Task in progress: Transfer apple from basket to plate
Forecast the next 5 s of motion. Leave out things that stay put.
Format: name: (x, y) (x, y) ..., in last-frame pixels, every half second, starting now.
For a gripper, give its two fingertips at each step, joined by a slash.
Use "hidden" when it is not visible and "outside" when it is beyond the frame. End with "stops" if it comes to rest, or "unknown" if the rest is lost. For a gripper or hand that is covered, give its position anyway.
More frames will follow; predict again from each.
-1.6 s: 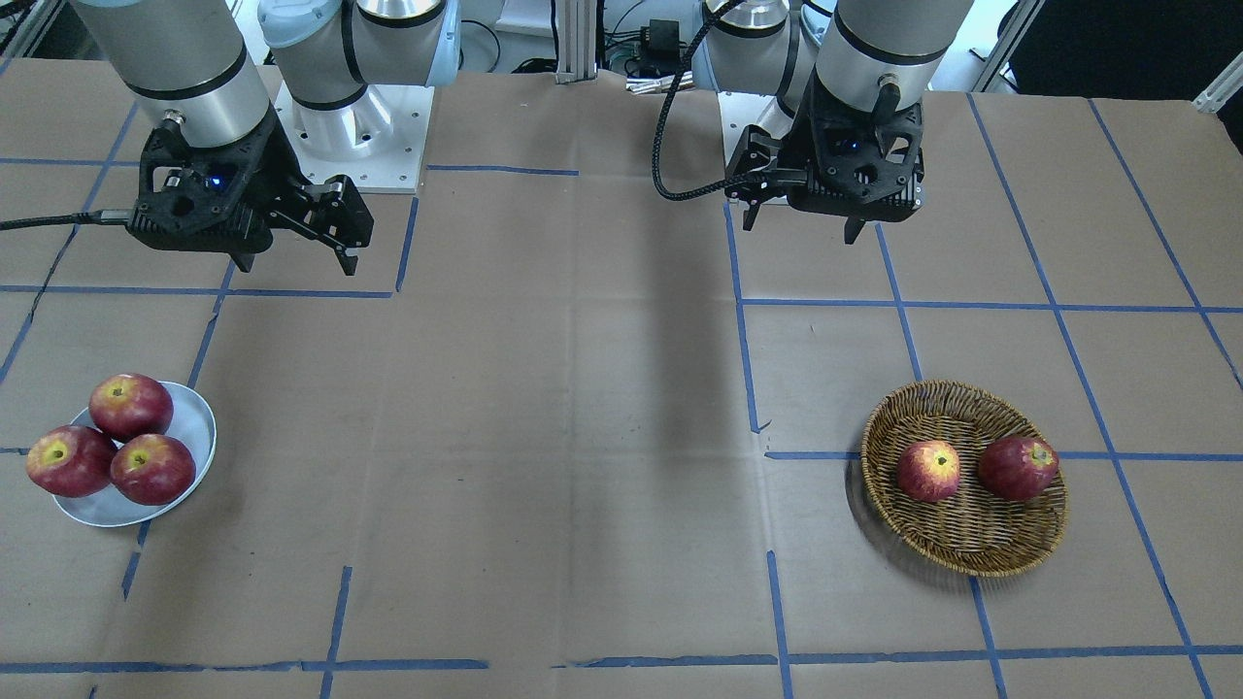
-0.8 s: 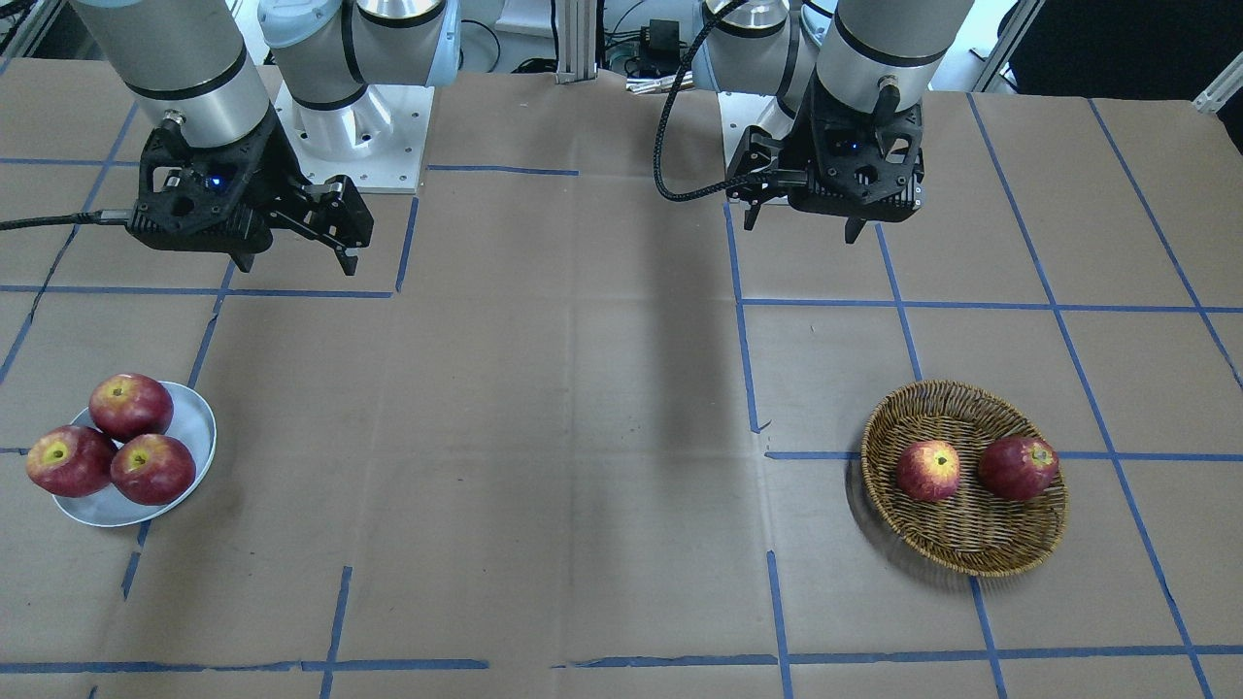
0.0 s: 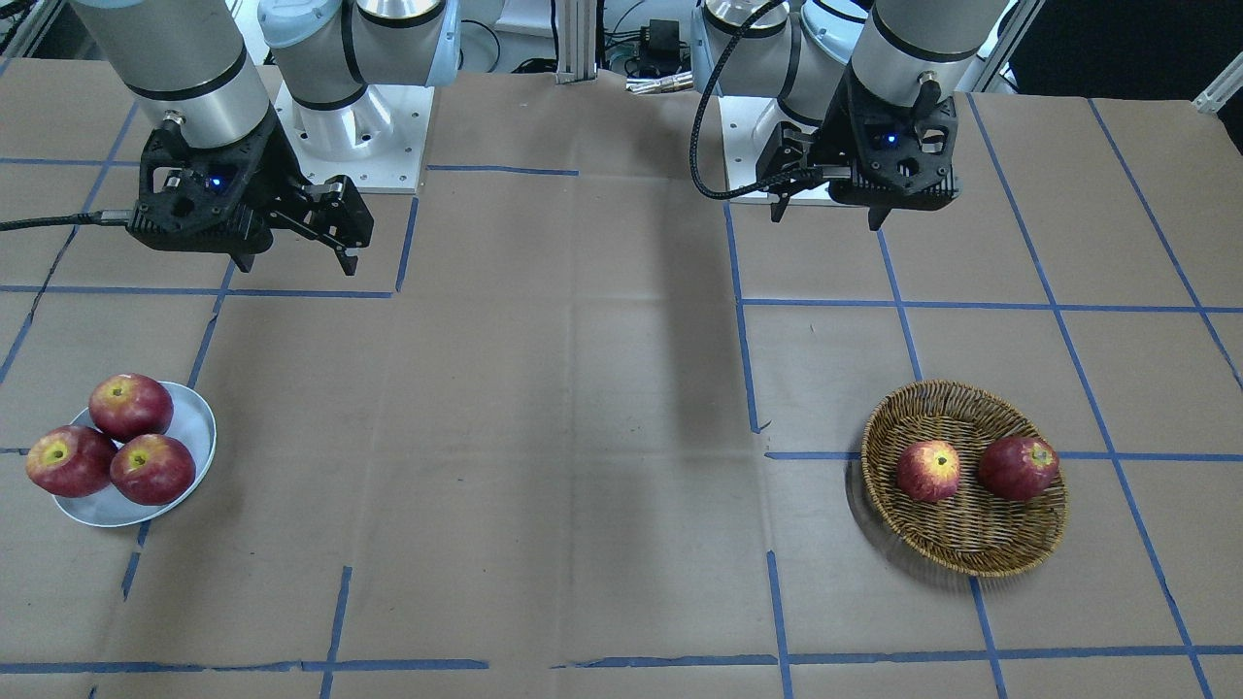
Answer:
red-yellow apple: (928, 470) (928, 470) (928, 470) (928, 470) (928, 470) (931, 471) (937, 474) (943, 477) (885, 453) (813, 433) (725, 444)
robot's left gripper: (865, 227)/(777, 220) (858, 218)/(773, 211) (888, 272)/(806, 257) (951, 383)/(872, 365) (977, 463)/(901, 446) (967, 484)/(894, 469) (960, 483)/(893, 471) (949, 477)/(908, 472) (949, 460)/(906, 459) (811, 420)/(765, 422) (648, 412)/(605, 417)

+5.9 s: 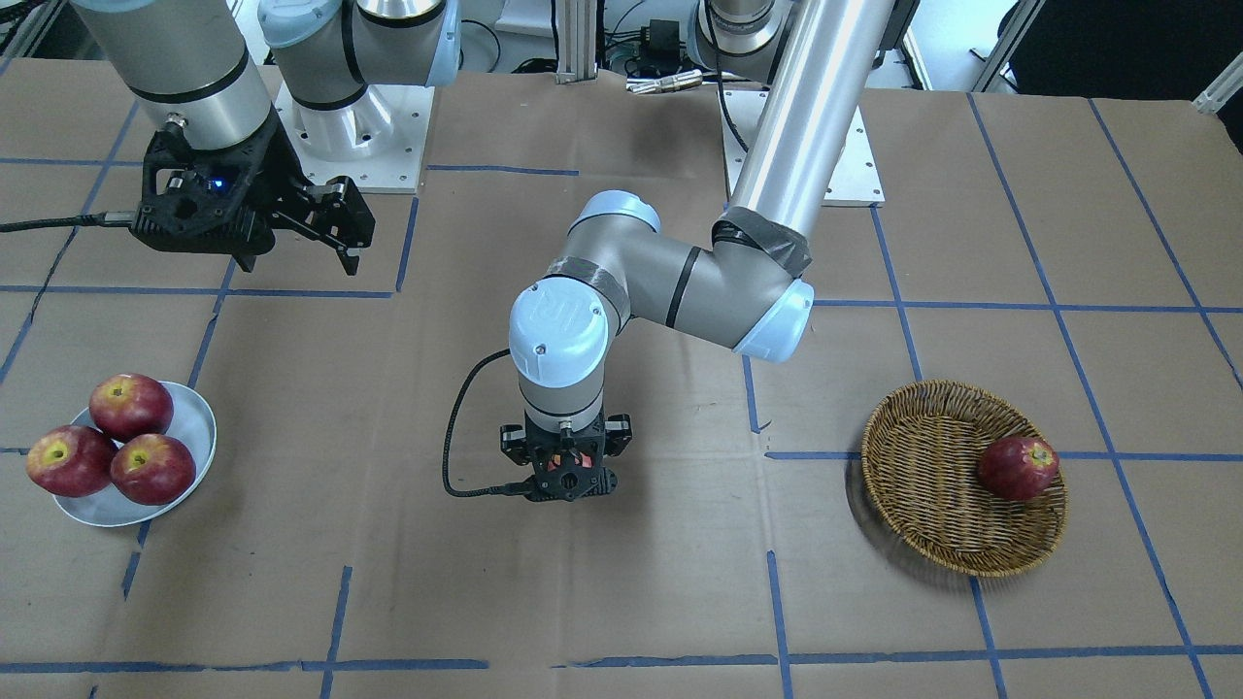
robot's left gripper: (590, 463)/(548, 467) (588, 466)/(547, 470) (589, 467)/(546, 471) (608, 453)/(536, 460) (707, 382)/(622, 381) (831, 305)/(742, 293) (858, 266)/(768, 249) (853, 259)/(765, 242) (853, 259)/(767, 243) (858, 253)/(770, 237) (862, 241)/(773, 225)
robot's right gripper: (351, 268)/(257, 265) (351, 269)/(257, 265) (351, 268)/(257, 265) (350, 267)/(256, 264) (351, 267)/(256, 263) (397, 300)/(304, 295) (530, 375)/(448, 371) (588, 433)/(514, 429) (597, 462)/(528, 459) (602, 466)/(538, 463) (593, 479)/(550, 478)

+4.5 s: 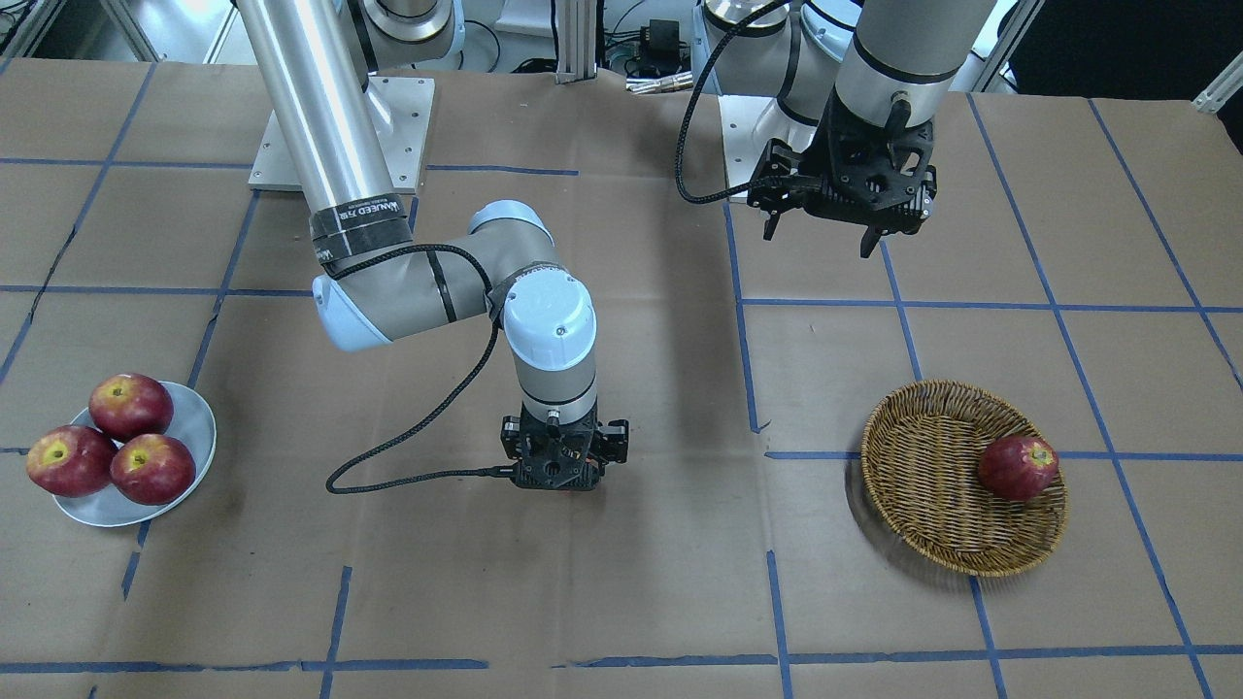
red-yellow apple: hidden (567, 476) (426, 457) (270, 435) (208, 434) (147, 434) (85, 433) stops
robot's right gripper: (602, 466)/(538, 463) (593, 480)/(549, 478) (509, 471)/(461, 467) (311, 439)/(259, 439) (155, 415)/(102, 420) (116, 427)/(64, 435) (122, 436)/(71, 444) (129, 426)/(47, 438) (139, 388)/(49, 401) (238, 304)/(146, 310) (348, 259)/(257, 259)

